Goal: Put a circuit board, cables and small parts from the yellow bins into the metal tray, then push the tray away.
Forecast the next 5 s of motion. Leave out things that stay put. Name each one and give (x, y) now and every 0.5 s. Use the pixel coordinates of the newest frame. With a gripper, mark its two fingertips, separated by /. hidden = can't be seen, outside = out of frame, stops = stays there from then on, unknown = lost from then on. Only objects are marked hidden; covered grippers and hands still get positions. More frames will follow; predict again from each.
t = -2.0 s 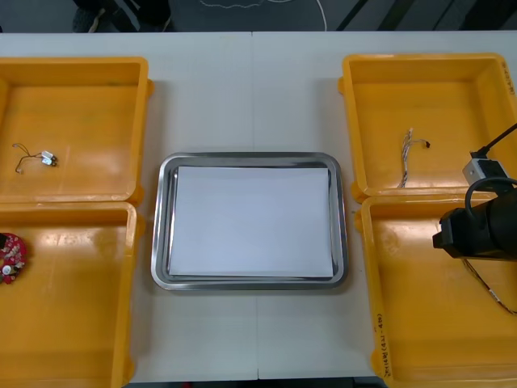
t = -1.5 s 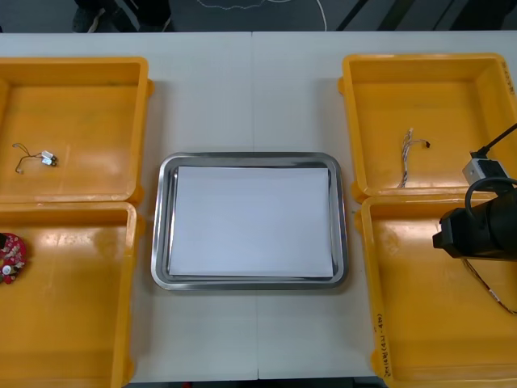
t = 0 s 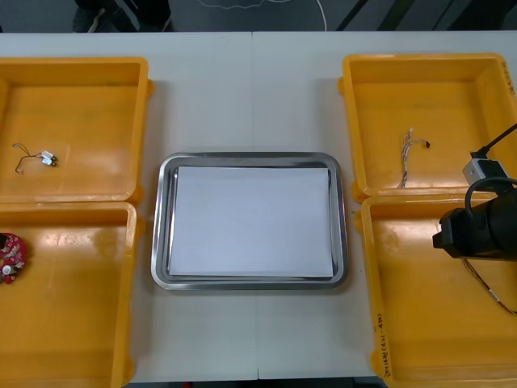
robot's left gripper: (7, 242)/outside (7, 242)/outside (7, 242)/outside (7, 242)/outside (7, 242)/outside (6, 240)/outside outside outside outside (13, 272)/outside (10, 273)/outside
robot's right gripper: (430, 244)/(459, 246) (430, 244)/(459, 246) (430, 244)/(459, 246) (430, 244)/(459, 246) (432, 250)/(461, 252) (448, 263)/(475, 255) (472, 268)/(496, 254) (471, 269)/(492, 254) (477, 274)/(497, 262) (484, 284)/(503, 271) (484, 294)/(503, 281)

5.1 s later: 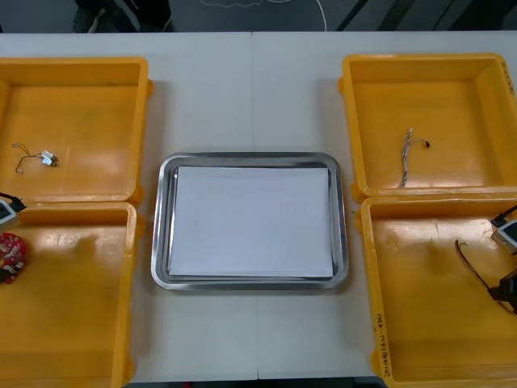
red circuit board: (4, 258) (4, 258) (4, 258) (5, 259) (6, 260) (8, 262) (2, 281) (14, 292) (27, 298) stops
multicoloured cable: (489, 283) (489, 283) (490, 283) (493, 288) (491, 285) (484, 276) (461, 262) (429, 245) (400, 233) (392, 237) (393, 237)
robot's left gripper: (12, 274)/outside (22, 278)/(7, 259) (23, 279)/(8, 261) (25, 281)/(10, 263) (20, 274)/(16, 270) (21, 277)/(18, 272) (3, 294)/(0, 289) (27, 309)/(24, 304) (41, 319)/(28, 300) (27, 315)/(11, 294) (21, 315)/(4, 295)
robot's right gripper: (484, 293)/(503, 281) (471, 298)/(489, 285) (478, 292)/(485, 287) (480, 294)/(480, 293) (495, 298)/(495, 298) (480, 288)/(481, 288) (456, 267)/(456, 267) (428, 252)/(428, 252) (388, 234)/(389, 234) (381, 240)/(382, 240) (383, 240)/(384, 240)

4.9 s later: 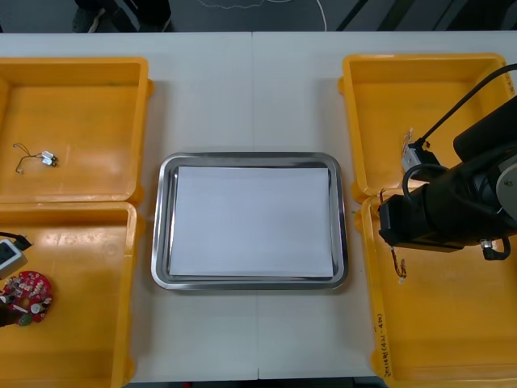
red circuit board: (27, 297) (27, 297) (27, 297) (27, 297) (29, 299) (34, 301) (33, 300) (6, 298) (2, 250) (24, 213) (71, 189)
robot's left gripper: (21, 313)/(4, 293) (28, 323)/(12, 302) (36, 323)/(19, 305) (36, 326)/(20, 309) (39, 328)/(24, 312) (32, 321)/(30, 319) (32, 321)/(29, 318) outside outside (29, 241)/(26, 239) (81, 220)/(77, 219)

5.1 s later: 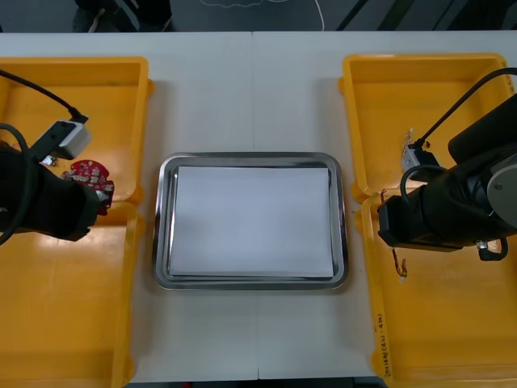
red circuit board: (86, 188) (144, 196) (172, 212) (190, 231) (195, 243) (199, 247) stops
multicoloured cable: (393, 237) (393, 237) (393, 237) (393, 237) (393, 237) (393, 237) (393, 237) (393, 237) (390, 232) (385, 226) (363, 210)
robot's left gripper: (95, 220)/(91, 219) (153, 229)/(149, 228) (188, 234)/(184, 233) (205, 253)/(202, 252) (203, 265)/(199, 264) (208, 270)/(205, 269) (215, 273)/(200, 270) (222, 266)/(195, 260) (217, 216)/(189, 210) (157, 162)/(127, 162) (99, 132)/(68, 133)
robot's right gripper: (384, 239)/(385, 239) (384, 239)/(385, 239) (384, 239)/(385, 239) (384, 239)/(385, 239) (384, 239)/(385, 239) (384, 239)/(385, 239) (384, 239)/(385, 239) (384, 239)/(385, 239) (384, 239)/(384, 239) (379, 233)/(380, 232) (358, 217)/(359, 217)

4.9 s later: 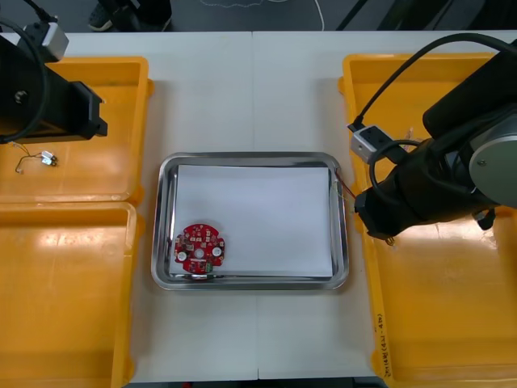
multicoloured cable: (368, 209) (337, 216) (306, 227) (282, 236) (274, 243) (273, 248) stops
robot's left gripper: (106, 133)/(75, 134) (64, 129)/(32, 133) (42, 114)/(12, 119) (45, 117)/(20, 112) (60, 135)/(36, 129) (65, 146)/(42, 141) (60, 143)/(36, 139) (68, 150)/(45, 146) (69, 154)/(46, 151) (64, 154)/(49, 152) (56, 154)/(56, 154)
robot's right gripper: (362, 218)/(363, 218) (338, 224)/(338, 223) (305, 231)/(305, 231) (280, 238)/(280, 238) (272, 244)/(272, 243) (274, 253)/(274, 252) (274, 257)/(275, 254) (272, 268)/(275, 242) (274, 257)/(279, 231) (296, 217)/(306, 194) (320, 164)/(335, 143)

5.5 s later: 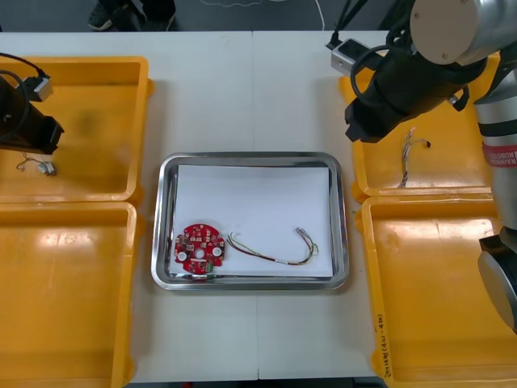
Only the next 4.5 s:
robot's left gripper: (55, 150)/(55, 150) (64, 138)/(41, 135) (62, 140)/(39, 136) (66, 147)/(43, 144) (57, 161)/(34, 157) (50, 175)/(26, 171) (57, 175)/(34, 171) (47, 169)/(42, 169) (44, 174)/(38, 174) (31, 149)/(26, 148)
robot's right gripper: (348, 137)/(367, 121) (392, 126)/(415, 114) (417, 139)/(442, 132) (422, 153)/(447, 149) (418, 149)/(443, 145) (407, 149)/(431, 145) (399, 157)/(422, 154) (394, 165)/(417, 162) (391, 170)/(414, 168) (390, 172)/(412, 171)

